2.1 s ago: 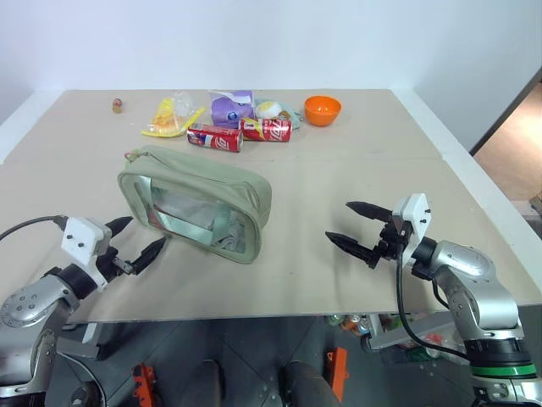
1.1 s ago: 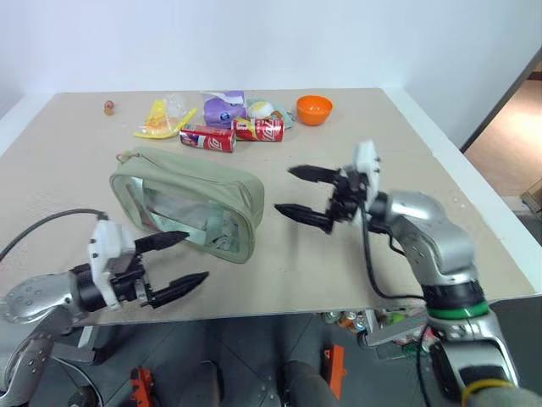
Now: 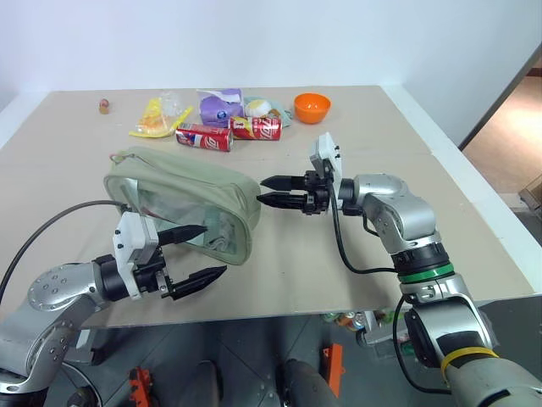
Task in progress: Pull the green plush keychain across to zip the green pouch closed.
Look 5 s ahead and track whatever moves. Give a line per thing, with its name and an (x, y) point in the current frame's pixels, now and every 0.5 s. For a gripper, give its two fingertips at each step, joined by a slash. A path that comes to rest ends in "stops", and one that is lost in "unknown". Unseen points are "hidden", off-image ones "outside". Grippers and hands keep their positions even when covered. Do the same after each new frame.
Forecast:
green pouch with clear window: (183, 204) (182, 203) (209, 194) (234, 189) (241, 191) (236, 190) (236, 190) (238, 197) (247, 203) (256, 203) (255, 207)
green plush keychain: hidden hidden hidden (166, 166) (174, 167) (171, 167) (171, 167) (163, 180) (162, 197) (175, 193) (174, 196)
left gripper: (207, 228)/(227, 267) (211, 224)/(230, 263) (214, 218)/(234, 256) (215, 216)/(237, 253) (217, 215)/(237, 253) (219, 214)/(239, 252) (218, 214)/(239, 252) (218, 214)/(238, 251) (217, 214)/(238, 251) (199, 204)/(224, 236) (161, 191)/(191, 211)
right gripper: (260, 183)/(256, 198) (249, 176)/(240, 198) (272, 165)/(268, 176) (303, 137)/(298, 153) (325, 112)/(309, 144) (310, 162)/(292, 192) (296, 181)/(283, 200) (293, 187)/(286, 193) (304, 184)/(297, 191) (314, 188)/(307, 194) (311, 195)/(305, 201)

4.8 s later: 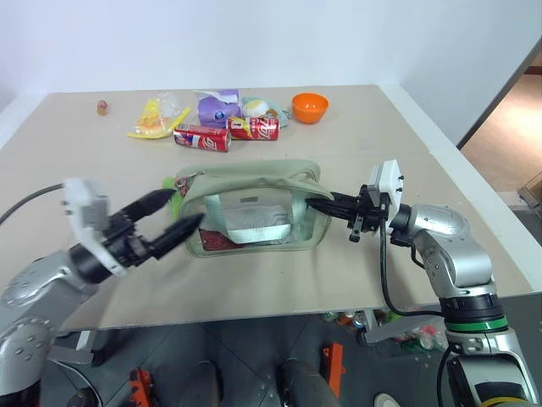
green plush keychain: (174, 196) (174, 196) (174, 196) (174, 187) (176, 186) (178, 185) (178, 183) (177, 182) (203, 142) (237, 163) (240, 181)
left gripper: (176, 190)/(205, 214) (139, 193)/(171, 208) (150, 190)/(178, 200) (165, 197)/(180, 201) (168, 193)/(183, 203) (171, 190)/(186, 204) (173, 186)/(188, 200) (181, 187)/(187, 192) (200, 149)/(203, 155) (235, 155)/(231, 174) (231, 153)/(229, 179)

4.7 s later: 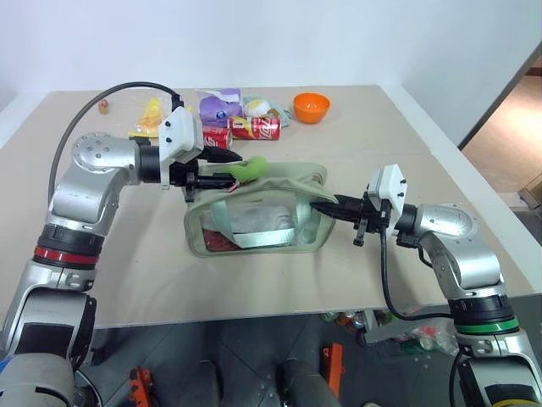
green plush keychain: (245, 170) (237, 188) (228, 206) (222, 217) (222, 217) (224, 215) (223, 211) (223, 210) (229, 207) (233, 197) (247, 177)
left gripper: (243, 159)/(236, 181) (223, 149)/(225, 177) (203, 139)/(213, 174) (170, 162)/(192, 195) (164, 198)/(192, 220) (179, 200)/(200, 217) (194, 204)/(200, 208) (194, 204)/(200, 208) (201, 204)/(206, 207) (202, 203)/(207, 207) (207, 200)/(212, 203)
right gripper: (317, 198)/(310, 203) (315, 198)/(309, 204) (314, 198)/(307, 204) (312, 199)/(305, 205) (311, 200)/(304, 206) (313, 201)/(306, 207) (315, 176)/(304, 194) (309, 132)/(288, 177) (256, 190)/(240, 220) (248, 187)/(239, 202) (257, 166)/(252, 172)

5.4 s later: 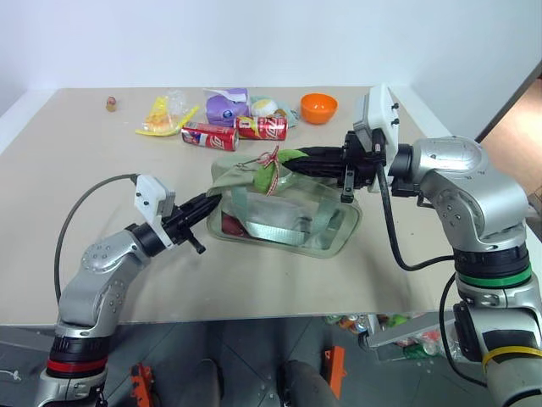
green pouch with clear window: (285, 207) (286, 207) (290, 206) (288, 205) (286, 204) (286, 203) (289, 200) (295, 203) (293, 199) (291, 192) (288, 192)
green plush keychain: (274, 170) (283, 171) (275, 167) (274, 168) (272, 170) (272, 169) (277, 165) (295, 145) (328, 131) (367, 140) (366, 213)
left gripper: (218, 192)/(222, 195) (221, 190)/(225, 192) (217, 195)/(233, 208) (215, 182)/(235, 203) (219, 164)/(240, 188) (229, 170)/(233, 173) (229, 163)/(233, 166) (239, 171)/(243, 175) (235, 170)/(239, 174) (231, 168)/(234, 171) (228, 164)/(232, 166)
right gripper: (285, 154)/(282, 164) (294, 156)/(290, 165) (286, 150)/(282, 159) (283, 152)/(279, 161) (282, 156)/(278, 165) (283, 155)/(279, 164) (288, 151)/(285, 159) (307, 125)/(303, 135) (340, 115)/(335, 124) (373, 129)/(369, 137) (361, 208)/(357, 212)

